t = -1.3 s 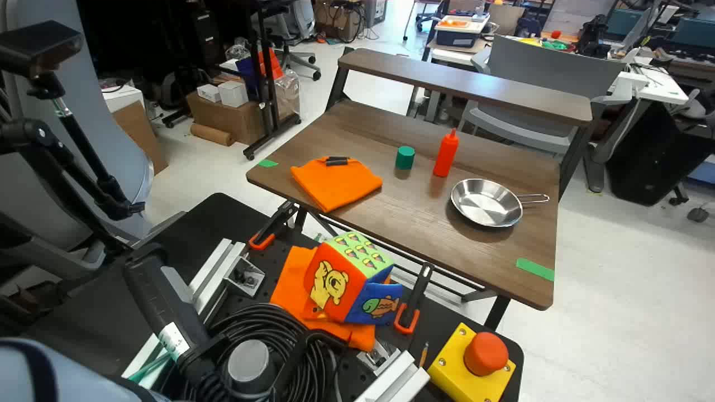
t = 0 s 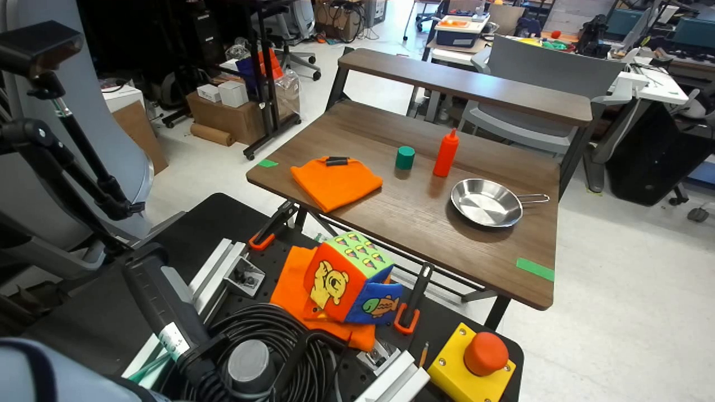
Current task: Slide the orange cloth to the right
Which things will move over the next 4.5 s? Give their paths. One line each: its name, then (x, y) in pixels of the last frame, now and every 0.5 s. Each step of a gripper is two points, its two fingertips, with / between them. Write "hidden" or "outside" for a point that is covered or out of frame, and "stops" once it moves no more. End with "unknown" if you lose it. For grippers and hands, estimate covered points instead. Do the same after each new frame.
orange cloth: (336, 183) (336, 183) (336, 183) (337, 183) (338, 185) (348, 190) (378, 207) (402, 221) (398, 213) (395, 205)
gripper: outside (342, 66)/(299, 45) (343, 132)/(306, 115) (339, 163)/(308, 148) (340, 172)/(314, 158) (351, 198)/(327, 184) (380, 217)/(356, 202) (416, 232)/(390, 218) (416, 222)/(390, 210) (393, 193)/(368, 180)

